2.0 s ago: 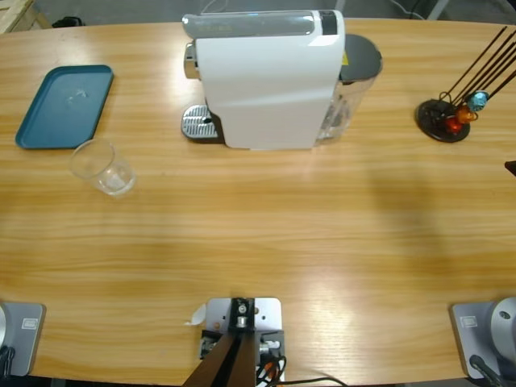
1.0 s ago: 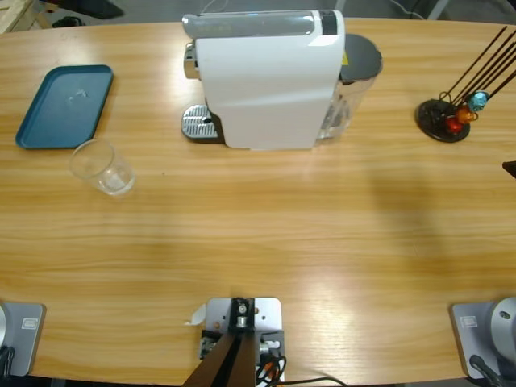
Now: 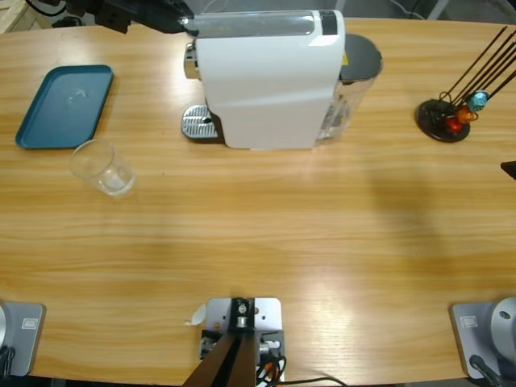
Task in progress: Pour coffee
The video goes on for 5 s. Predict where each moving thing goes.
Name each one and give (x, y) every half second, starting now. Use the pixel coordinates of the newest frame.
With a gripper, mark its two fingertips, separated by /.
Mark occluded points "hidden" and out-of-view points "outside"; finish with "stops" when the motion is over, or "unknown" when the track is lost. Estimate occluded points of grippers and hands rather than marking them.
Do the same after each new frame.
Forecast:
silver coffee machine lid: (248, 25) (248, 25) (250, 16) (269, 14) (288, 12) (307, 10) stops
robot's left gripper: (167, 4)/(167, 4) (168, 7)/(168, 7) outside outside outside outside outside outside outside outside outside
robot's right gripper: outside outside outside outside (513, 86)/outside (459, 111)/(496, 111) (466, 112)/(495, 113) (470, 110)/(491, 112) (476, 109)/(482, 110) (479, 109)/(479, 109) (481, 109)/(481, 109)

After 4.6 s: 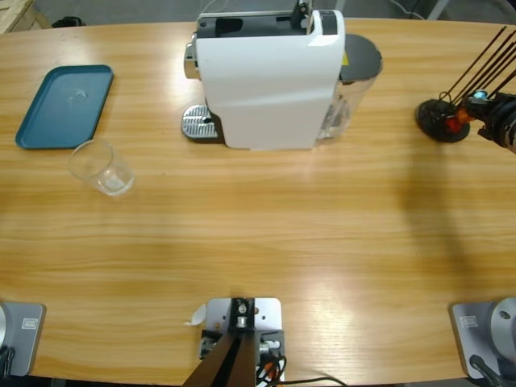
blue coffee capsule: (478, 100) (480, 99) (486, 91) (508, 56) hidden (343, 15) (206, 11) (213, 12) (221, 17) hidden hidden
robot's right gripper: (479, 109)/(479, 109) (481, 109)/(481, 109) (487, 104)/(487, 104) (508, 69)/(508, 69) outside (389, 32)/(389, 32) outside (226, 23)/(226, 23) (234, 21)/(234, 21) (228, 53)/outside (205, 24)/outside

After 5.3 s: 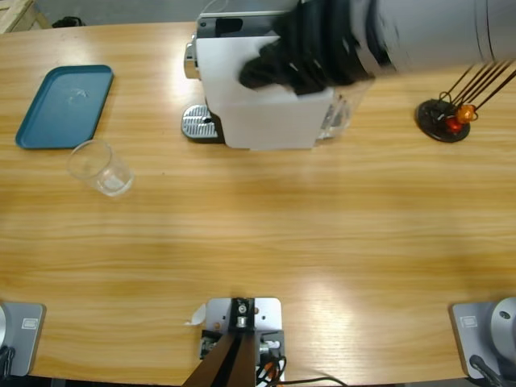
silver coffee machine lid: hidden (309, 10) (303, 10) (297, 10) (283, 11) (260, 15) (247, 20) (248, 25) stops
robot's left gripper: outside outside outside outside outside outside outside outside (17, 134)/(57, 173) (41, 147)/(83, 172) (71, 155)/(92, 167)
robot's right gripper: (263, 69)/(263, 69) outside outside outside outside (215, 10)/(215, 10) (213, 34)/(213, 34) (207, 40)/(266, 9) (374, 106)/(430, 60) (366, 120)/(419, 76) (353, 123)/(406, 84)

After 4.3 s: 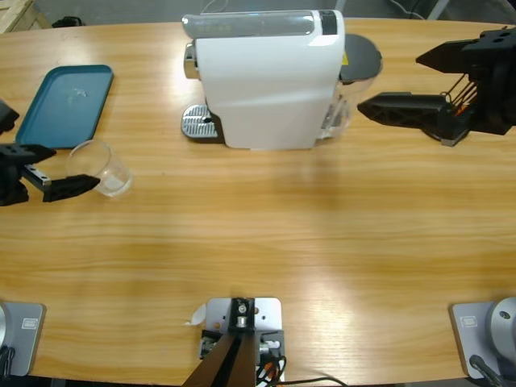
clear glass cup: (102, 168) (104, 167) (107, 166) (130, 127) (161, 107) (183, 105) (190, 105) stops
robot's left gripper: (40, 150)/(81, 178) (60, 148)/(98, 170) (91, 159)/(91, 159) (107, 105)/(107, 105) (149, 85)/(149, 85) (173, 86)/(173, 86) (176, 80)/(184, 95) (172, 74)/(189, 98) (178, 79)/(200, 111) (176, 80)/(199, 112) (180, 73)/(202, 105)
robot's right gripper: (372, 107)/(428, 62) (357, 119)/(411, 78) (352, 122)/(405, 84) (354, 121)/(407, 83) (358, 119)/(410, 86) (349, 122)/(400, 91) (348, 121)/(399, 89) (348, 121)/(399, 89) (348, 122)/(399, 91) (348, 127)/(398, 95) (348, 128)/(397, 96)

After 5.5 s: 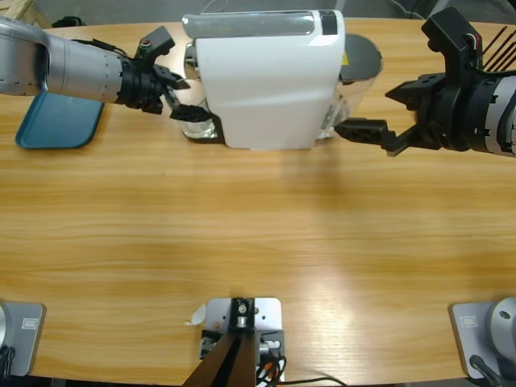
robot's left gripper: (180, 76)/(201, 109) (178, 70)/(197, 106) (133, 63)/(152, 106) (2, 117)/(29, 165) outside/(8, 184) outside/(9, 187) outside/(9, 187) outside/(9, 187) outside outside outside/(7, 167)
robot's right gripper: (347, 129)/(397, 97) (347, 129)/(397, 97) (355, 125)/(406, 92) outside outside outside (333, 5)/(333, 5) (334, 14)/(334, 14) outside (401, 90)/(453, 50) (406, 133)/(452, 91)

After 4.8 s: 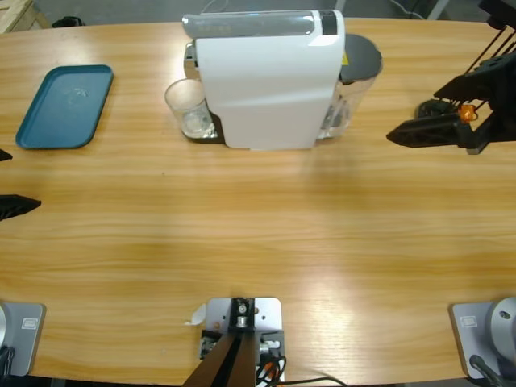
robot's left gripper: outside/(7, 197) (4, 86)/(29, 133) (16, 66)/(40, 111) (42, 70)/(61, 115) (26, 68)/(47, 115) (26, 67)/(47, 114) (26, 67)/(47, 114) (27, 67)/(47, 114) (27, 67)/(47, 114) (27, 66)/(47, 115) (26, 58)/(48, 107)
robot's right gripper: (402, 134)/(448, 93) (400, 132)/(446, 92) (401, 144)/(445, 103) (399, 135)/(445, 94) (376, 115)/(422, 76) (376, 109)/(423, 71) (382, 105)/(431, 67) (386, 107)/(436, 68) (387, 106)/(437, 67) (389, 109)/(439, 69) (394, 105)/(444, 65)

